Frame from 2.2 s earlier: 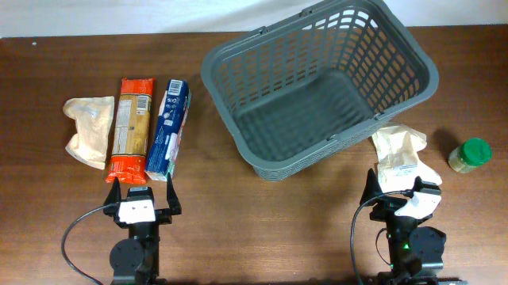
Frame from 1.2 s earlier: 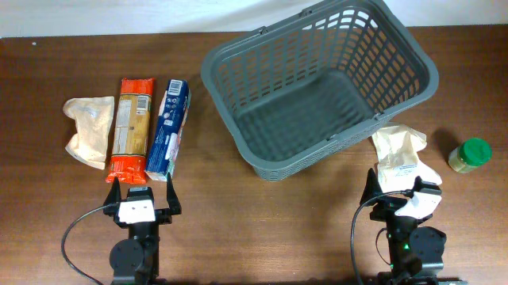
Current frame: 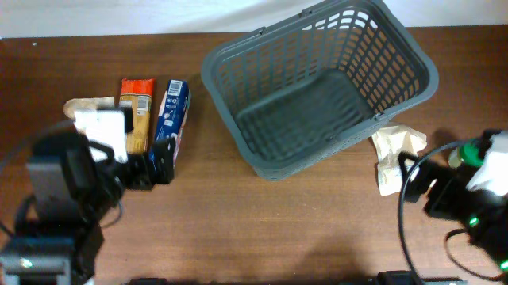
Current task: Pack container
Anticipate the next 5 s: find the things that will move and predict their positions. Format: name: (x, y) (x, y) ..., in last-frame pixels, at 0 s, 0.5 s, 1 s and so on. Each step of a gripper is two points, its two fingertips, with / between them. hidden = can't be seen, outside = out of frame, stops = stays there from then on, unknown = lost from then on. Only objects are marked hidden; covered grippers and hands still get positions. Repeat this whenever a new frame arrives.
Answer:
grey plastic basket: (319, 89) (319, 89) (319, 89) (318, 88) (317, 88) (320, 83) (325, 76) (326, 76) (310, 75) (295, 74) (283, 73)
left gripper: (170, 139)/(170, 160) (188, 141)/(183, 166) (237, 170)/(221, 203) (274, 162)/(257, 195) (311, 154)/(293, 187) (298, 137)/(283, 166) (252, 119)/(243, 144) (216, 125)/(209, 152) (189, 115)/(185, 143) (163, 105)/(162, 134) (144, 101)/(150, 127)
right gripper: (406, 198)/(402, 155) (406, 155)/(408, 122) (402, 105)/(411, 76) (399, 101)/(407, 72) (396, 97)/(403, 68) (396, 96)/(401, 69) (407, 93)/(413, 66) (491, 99)/(485, 73) (494, 97)/(488, 73) (498, 95)/(491, 74) (500, 93)/(494, 74)

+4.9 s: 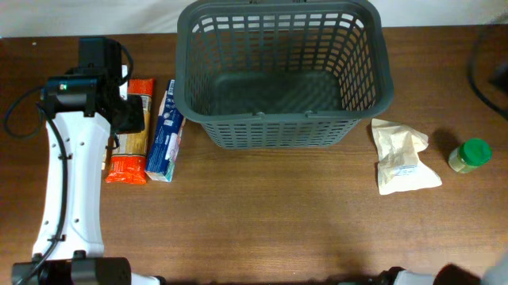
blue tissue pack: (168, 130) (168, 130) (165, 129) (136, 65) (216, 17) (262, 55) (264, 85) stops
left gripper: (141, 97)/(143, 127) (155, 120)/(177, 130) (153, 126)/(178, 131) (123, 62)/(152, 64) (206, 22)/(213, 49) (263, 47)/(265, 74) (274, 71)/(276, 95) (225, 49)/(221, 73) (121, 63)/(121, 92) (127, 100)/(142, 115) (119, 121)/(149, 122)

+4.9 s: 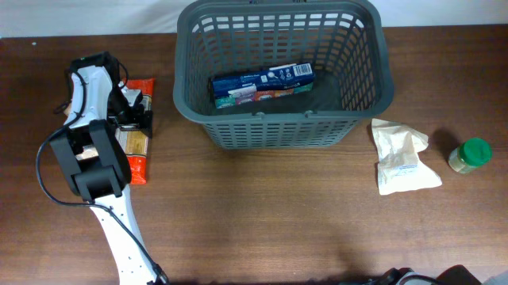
orange spaghetti packet: (131, 131) (133, 129) (110, 49) (213, 58) (285, 73) (276, 97) (274, 106) stops
beige pouch: (90, 131) (90, 131) (90, 131) (90, 131) (90, 131) (90, 131) (90, 131) (90, 131) (90, 131) (94, 129) (83, 78)
left gripper: (118, 120)/(151, 122) (127, 122)/(140, 124) (100, 52)/(118, 52) (206, 54)/(215, 69) (284, 63)/(287, 88) (277, 75)/(279, 96) (214, 68)/(215, 89) (78, 71)/(82, 98) (97, 106)/(104, 129) (90, 116)/(94, 129) (79, 68)/(82, 81)

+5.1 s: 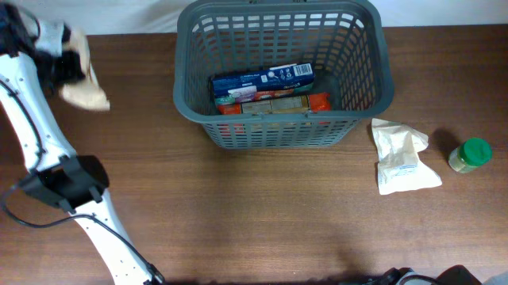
beige pouch: (82, 71) (210, 53) (320, 47) (309, 107) (307, 109) stops
left gripper: (77, 62)/(80, 74) (205, 53)/(207, 68) (315, 53)/(315, 68) (299, 92)/(297, 107) (219, 58)/(216, 89) (147, 28)/(144, 72) (133, 24)/(133, 70) stops
right gripper: outside outside outside outside outside outside outside (505, 149)/(486, 126) (494, 160)/(474, 132) (483, 172)/(463, 139) (481, 174)/(459, 142)

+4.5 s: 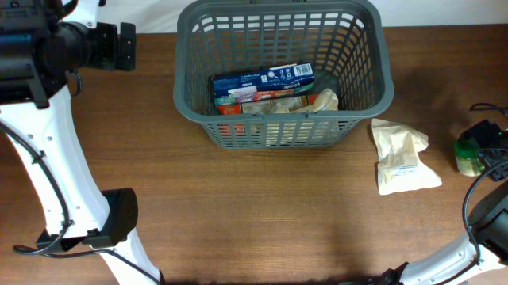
green-lidded jar: (470, 157) (467, 160) (464, 162) (465, 162) (465, 161) (465, 162) (459, 142) (445, 91) (430, 40) (395, 37) (346, 67)
right gripper: (483, 173)/(462, 139) (481, 174)/(459, 142) (479, 176)/(456, 144) (479, 175)/(456, 143) (480, 174)/(456, 141) (480, 175)/(455, 143) (470, 156)/(449, 126) (450, 107)/(436, 75) (429, 58)/(423, 25) (403, 38)/(400, 6) (374, 39)/(372, 7)

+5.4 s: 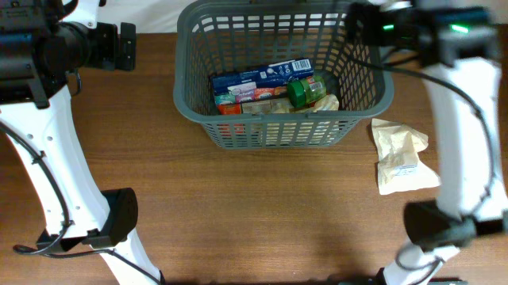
cream pouch with label: (403, 158) (403, 158) (402, 158) (410, 149) (395, 106) (319, 32) (275, 66) (248, 82) (244, 84) stops
right gripper: (351, 40)/(349, 8) (482, 103)/(451, 65) (439, 146)/(409, 127) (417, 150)/(403, 141) (403, 108)/(393, 95) (324, 41)/(319, 21) (272, 70)/(267, 56) (361, 33)/(352, 16) (479, 131)/(476, 70) (441, 233)/(444, 184) (402, 163)/(405, 120)

